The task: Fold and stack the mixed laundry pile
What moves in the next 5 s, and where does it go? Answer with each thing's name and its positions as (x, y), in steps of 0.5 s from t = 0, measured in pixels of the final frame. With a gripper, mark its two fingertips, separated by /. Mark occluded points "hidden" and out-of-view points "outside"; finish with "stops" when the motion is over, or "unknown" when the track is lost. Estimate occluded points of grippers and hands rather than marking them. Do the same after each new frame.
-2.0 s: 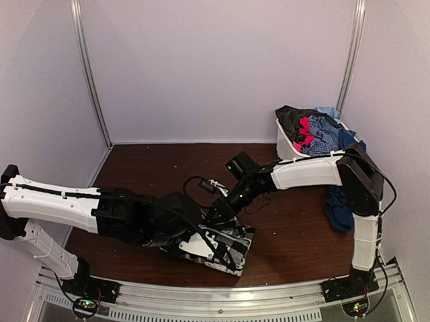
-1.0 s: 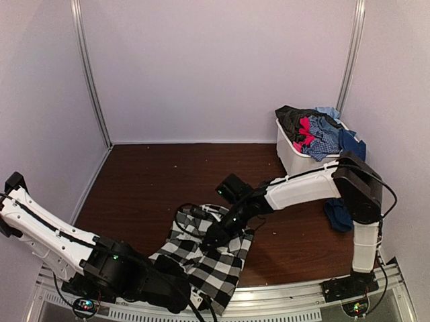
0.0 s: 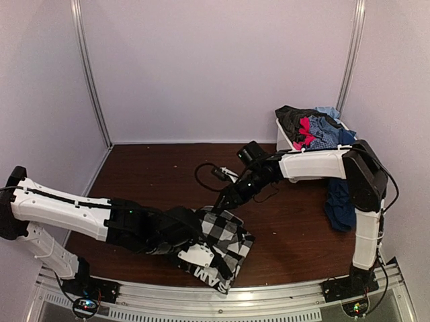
black and white plaid shirt: (212, 248) (211, 238) (213, 229) (213, 227) (213, 227) (213, 227) (213, 223) (215, 216) (216, 213) (213, 212) (208, 210)
robot's left gripper: (195, 239)/(193, 244) (203, 221)/(200, 226) (213, 208)/(211, 213) (220, 203)/(216, 212) (204, 164)/(206, 196) (176, 172)/(194, 184) (195, 195)/(202, 197) (188, 196)/(196, 197) (189, 175)/(203, 177) (202, 190)/(214, 187) (190, 179)/(203, 178)
robot's right gripper: (214, 210)/(222, 207) (217, 214)/(221, 213) (216, 216)/(219, 214) (215, 216)/(219, 215) (234, 183)/(242, 183) (239, 204)/(249, 203) (247, 223)/(250, 222) (243, 203)/(249, 199) (235, 186)/(246, 184) (232, 194)/(240, 199) (228, 178)/(233, 181)

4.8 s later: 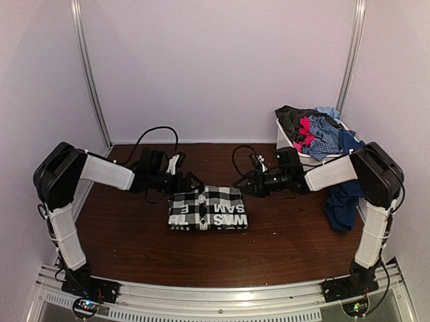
black and white plaid shirt: (208, 209) (208, 211) (192, 202) (191, 203) (189, 203) (193, 205) (197, 210) (208, 205) (238, 168) (230, 180) (208, 204)
robot's left gripper: (189, 187)/(203, 185) (195, 218)/(208, 217) (180, 201)/(197, 208) (216, 203)/(223, 221) (221, 214)/(221, 216) (224, 211)/(224, 212) (224, 217)/(224, 217) (224, 226)/(225, 230) (168, 171)/(191, 192) (130, 167)/(156, 174) (101, 178)/(124, 169)
robot's right gripper: (233, 185)/(240, 190) (210, 221)/(216, 225) (228, 208)/(232, 213) (245, 193)/(252, 198) (247, 195)/(255, 202) (233, 199)/(240, 213) (223, 199)/(227, 212) (221, 202)/(221, 203) (244, 157)/(244, 157) (218, 167)/(219, 167) (182, 227)/(188, 214)

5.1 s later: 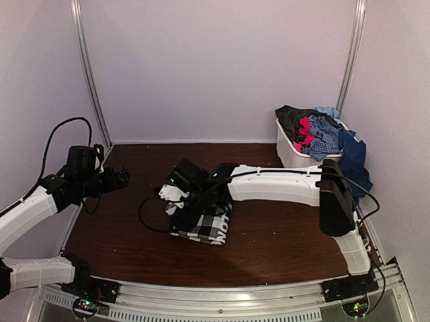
black and white plaid shirt: (202, 211) (202, 211) (209, 215) (209, 220) (209, 220) (211, 222) (213, 223) (213, 223) (212, 222) (212, 222) (184, 208)
robot's left gripper: (107, 183)/(129, 174) (162, 217)/(173, 216) (167, 221)/(174, 219) (155, 202)/(168, 199) (163, 233)/(176, 232) (164, 224)/(164, 224) (160, 212)/(171, 211) (172, 212)/(173, 212) (154, 197)/(161, 196) (197, 206)/(221, 216) (178, 203)/(199, 214)
robot's right gripper: (177, 224)/(187, 205) (213, 171)/(221, 166) (222, 207)/(229, 203) (249, 217)/(260, 213) (244, 229)/(252, 225) (243, 231)/(243, 231) (249, 220)/(257, 221) (245, 212)/(246, 212) (240, 204)/(243, 204) (268, 159)/(279, 161) (295, 148)/(312, 151)

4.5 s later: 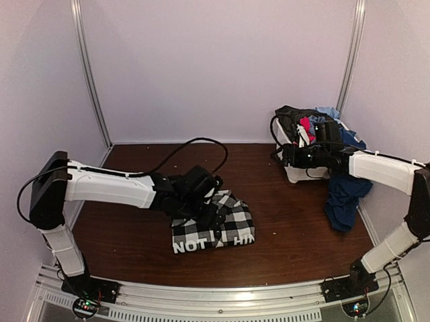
black and white plaid shirt: (212, 222) (182, 207) (152, 191) (144, 184) (142, 179) (139, 168) (139, 159) stops
navy blue t-shirt: (348, 182) (348, 182) (348, 182) (348, 182) (348, 182) (348, 182) (348, 182) (348, 182) (347, 182) (346, 181) (284, 177)
robot's left gripper: (200, 209)/(223, 220) (174, 200)/(194, 211) (136, 172)/(158, 181) (157, 214)/(182, 218) (142, 203)/(165, 204) (137, 183)/(158, 185) (135, 169)/(155, 172) (142, 133)/(166, 139) (139, 145)/(162, 150) (135, 146)/(159, 150) (130, 143)/(155, 145)
robot's right gripper: (271, 156)/(282, 158) (295, 149)/(312, 152) (293, 150)/(306, 152) (291, 152)/(303, 154) (291, 153)/(302, 155) (289, 153)/(300, 154) (288, 151)/(299, 153) (307, 108)/(328, 112) (334, 180)/(355, 189) (338, 197)/(351, 205) (340, 127)/(341, 127)

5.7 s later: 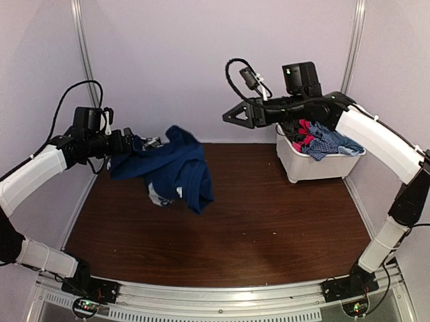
navy blue t-shirt: (169, 168) (174, 203) (185, 207) (196, 212) (198, 182) (197, 146) (190, 138) (180, 207) (177, 233) stops
robot's left gripper: (114, 146)/(136, 140) (121, 180)/(143, 177) (117, 207)/(139, 203) (121, 216)/(140, 211) (153, 204)/(169, 204) (176, 140)/(176, 140) (182, 86)/(182, 86) (168, 181)/(168, 187) (144, 182)/(153, 178) (141, 190)/(155, 183) (152, 184)/(165, 181)
robot's right gripper: (225, 118)/(232, 118) (233, 184)/(245, 181) (185, 227)/(196, 221) (220, 201)/(229, 201) (224, 199)/(234, 197) (245, 182)/(255, 183) (265, 155)/(275, 157) (257, 169)/(266, 171) (214, 174)/(223, 174) (175, 198)/(185, 195) (210, 206)/(210, 206)

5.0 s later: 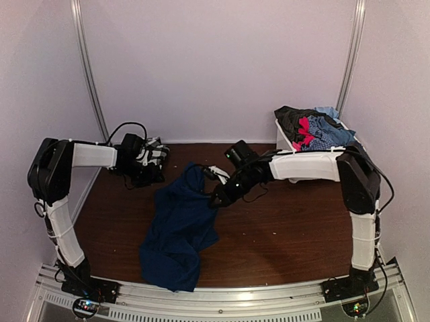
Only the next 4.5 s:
navy blue t-shirt: (179, 232) (203, 206) (227, 180) (221, 176) (215, 173) (190, 193) (184, 198) (189, 204) (192, 209) (191, 209)
robot's left gripper: (152, 184)/(165, 181) (168, 189)/(171, 189) (136, 127)/(137, 127) (117, 93)/(118, 93) (125, 98)/(125, 98) (133, 137)/(133, 137) (133, 140)/(133, 139) (133, 141)/(133, 140) (139, 148)/(140, 148) (140, 149)/(140, 149)
robot's right gripper: (210, 206)/(210, 206) (249, 209)/(249, 209) (285, 146)/(286, 146) (302, 109)/(302, 109) (270, 121)/(278, 121) (218, 197)/(228, 189) (190, 242)/(197, 230) (210, 238)/(210, 237) (230, 235)/(237, 229) (215, 240)/(221, 228)

